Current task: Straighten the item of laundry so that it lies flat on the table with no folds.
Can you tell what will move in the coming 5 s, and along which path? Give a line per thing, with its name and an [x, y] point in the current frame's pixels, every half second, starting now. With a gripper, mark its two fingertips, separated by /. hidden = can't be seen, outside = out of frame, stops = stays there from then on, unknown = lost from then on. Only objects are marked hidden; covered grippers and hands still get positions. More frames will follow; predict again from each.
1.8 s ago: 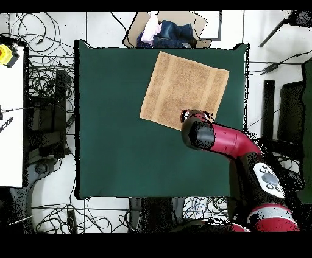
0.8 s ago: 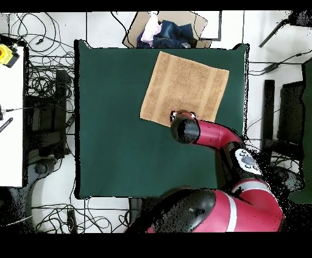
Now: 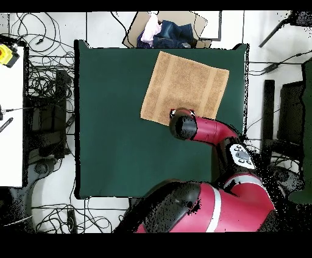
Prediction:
gripper: [177, 111]/[185, 111] [176, 111]/[184, 111] [171, 110]/[179, 110] [166, 109]/[175, 109] [174, 112]/[182, 113] [175, 115]/[184, 115] [169, 113]/[177, 113] [167, 112]/[175, 113] [176, 111]/[184, 112] stops

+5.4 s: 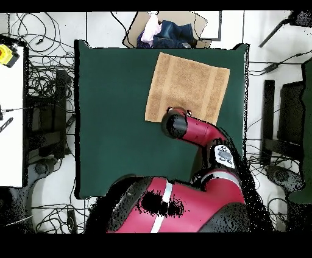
tan towel: [187, 94] [187, 94] [187, 94] [186, 94] [185, 93] [185, 93] [185, 93] [185, 93] [185, 93] [185, 93] [181, 92]
gripper: [176, 110]/[184, 111] [176, 110]/[184, 111] [175, 110]/[184, 111] [171, 110]/[179, 111] [167, 108]/[175, 110] [160, 107]/[168, 108] [163, 106]/[172, 108] [194, 105]/[202, 108] [199, 106]/[207, 109] [199, 106]/[206, 109] [194, 105]/[202, 107]

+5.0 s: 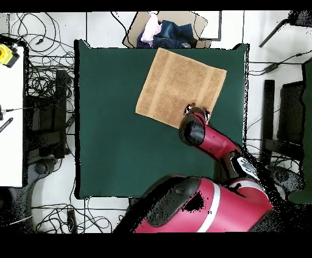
tan towel: [181, 92] [175, 89] stops
gripper: [194, 105]/[202, 107] [186, 103]/[194, 106] [187, 103]/[195, 106] [194, 105]/[202, 108] [204, 103]/[213, 105] [209, 98]/[218, 100] [211, 88]/[221, 89] [208, 83]/[217, 83] [208, 82]/[217, 83] [196, 98]/[206, 100] [173, 118]/[182, 120]

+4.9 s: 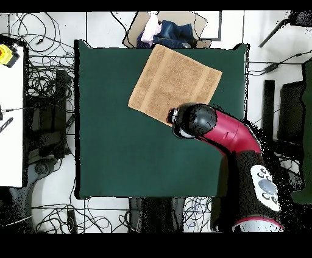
gripper: [176, 116]/[186, 118] [175, 117]/[184, 119] [184, 114]/[192, 117] [181, 112]/[189, 115] [174, 116]/[183, 118] [174, 119]/[182, 121] [174, 119]/[182, 121] [174, 117]/[183, 119] [179, 110]/[187, 113] [178, 111]/[186, 113] [176, 115]/[184, 117]

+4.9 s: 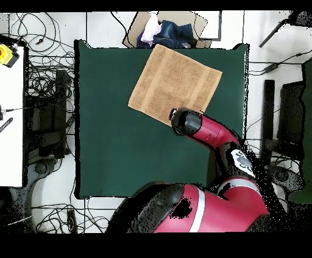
gripper: [176, 114]/[184, 117] [176, 113]/[184, 116] [177, 110]/[185, 112] [177, 109]/[185, 111] [177, 109]/[185, 111] [177, 109]/[185, 111] [181, 109]/[181, 109] stops

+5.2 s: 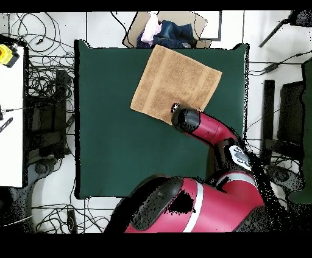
tan towel: [175, 90] [175, 90] [178, 91] [181, 93] [182, 94] [184, 96] [187, 102] [189, 106] [189, 107] [189, 109] [190, 115]
gripper: [182, 109]/[182, 109] [182, 109]/[182, 109] [185, 110]/[185, 110] [190, 112]/[190, 112] [190, 112]/[190, 112] [192, 115]/[192, 115] [195, 121]/[195, 121] [197, 125]/[197, 125] [197, 126]/[197, 126] [196, 128]/[196, 128] [198, 135]/[198, 135]

